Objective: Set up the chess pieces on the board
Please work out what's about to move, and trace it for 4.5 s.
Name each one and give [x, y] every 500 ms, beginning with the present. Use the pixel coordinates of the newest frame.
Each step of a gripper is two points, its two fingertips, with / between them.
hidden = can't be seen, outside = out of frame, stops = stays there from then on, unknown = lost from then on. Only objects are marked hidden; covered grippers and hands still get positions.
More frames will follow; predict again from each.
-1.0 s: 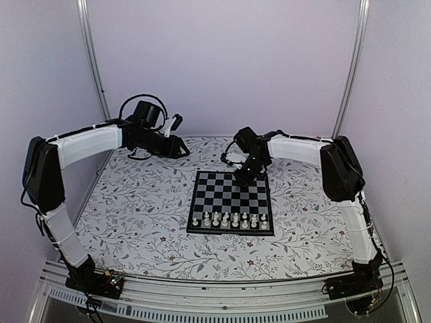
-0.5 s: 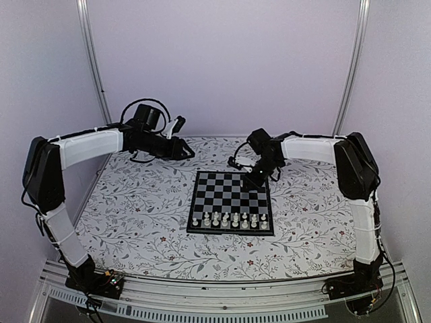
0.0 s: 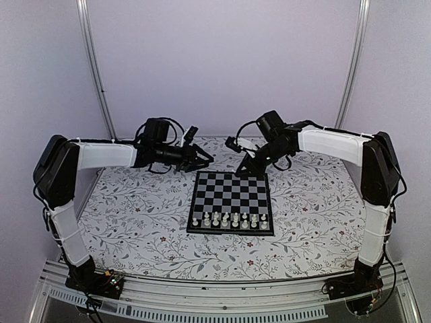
white chess pawn: [235, 174] [227, 178] [227, 176] hidden hidden [216, 169] hidden hidden hidden hidden
robot's left gripper: [208, 165]/[213, 160] [224, 173]/[228, 168] [225, 175]/[228, 171] [227, 175]/[229, 172] [227, 176]/[227, 175] [205, 161]/[207, 162] [202, 189]/[204, 191] [198, 208]/[200, 211] stops
robot's right gripper: [237, 175]/[238, 173] [230, 181]/[231, 179] [229, 180]/[230, 177] [229, 178]/[230, 176] [230, 182]/[233, 174] [264, 162]/[274, 147] [285, 174]/[299, 165] [283, 176]/[296, 166] stops

